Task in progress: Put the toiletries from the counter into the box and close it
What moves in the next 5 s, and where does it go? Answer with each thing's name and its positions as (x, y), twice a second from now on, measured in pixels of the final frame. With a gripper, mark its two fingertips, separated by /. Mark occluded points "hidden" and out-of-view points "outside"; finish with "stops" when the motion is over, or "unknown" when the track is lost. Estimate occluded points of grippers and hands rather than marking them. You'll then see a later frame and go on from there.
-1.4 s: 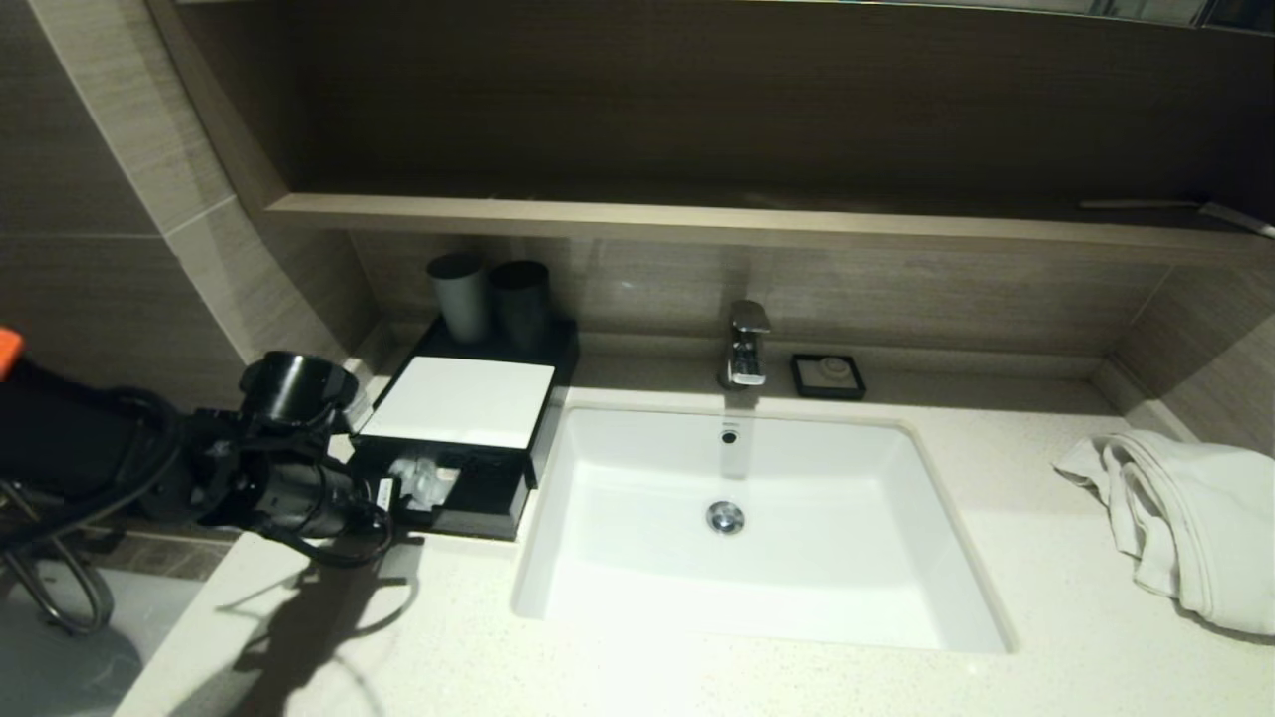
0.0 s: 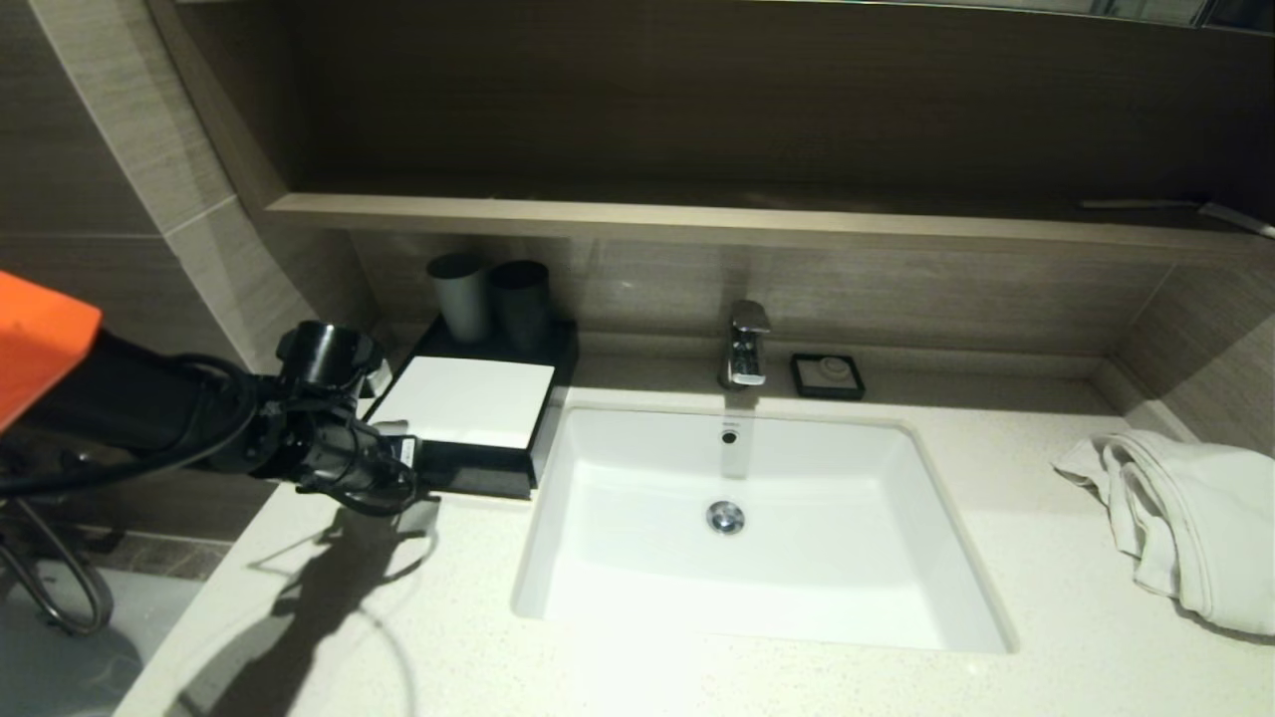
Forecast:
robot's left gripper: (392, 477)/(394, 477) (394, 465)/(396, 465) (398, 457)/(400, 457) (382, 472)/(384, 472) (324, 522)/(327, 522) (266, 495)/(269, 495) (214, 470)/(218, 470) (125, 496)/(129, 496) (1, 578)/(6, 578) outside outside

